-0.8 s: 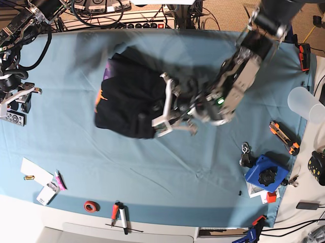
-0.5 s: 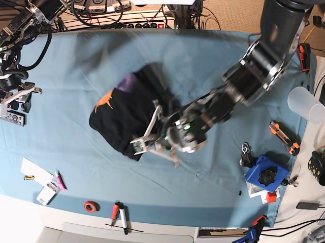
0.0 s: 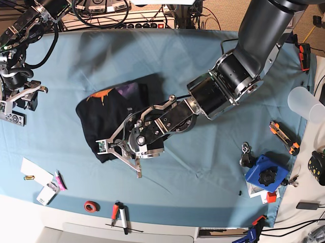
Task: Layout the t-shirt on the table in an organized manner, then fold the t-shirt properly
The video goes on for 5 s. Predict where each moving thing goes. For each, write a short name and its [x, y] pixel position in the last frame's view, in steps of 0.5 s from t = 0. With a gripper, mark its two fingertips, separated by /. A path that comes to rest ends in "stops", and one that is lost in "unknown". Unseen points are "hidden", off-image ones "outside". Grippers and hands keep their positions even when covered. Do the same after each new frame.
robot's left gripper: [122, 147]/[121, 143] [136, 170]/[132, 163] [166, 159]/[166, 159] [215, 157]/[215, 157] [237, 119]/[236, 119] [262, 84]/[261, 84] [261, 34]/[261, 34] outside outside outside [237, 9]/[236, 9]
robot's right gripper: [38, 105]/[28, 103] [39, 106]/[29, 104] [62, 117]/[62, 117] [108, 119]/[108, 119] [113, 116]/[113, 116] [87, 111]/[87, 111] [84, 51]/[84, 51] [80, 4]/[79, 4] outside outside [104, 3]/[104, 3]

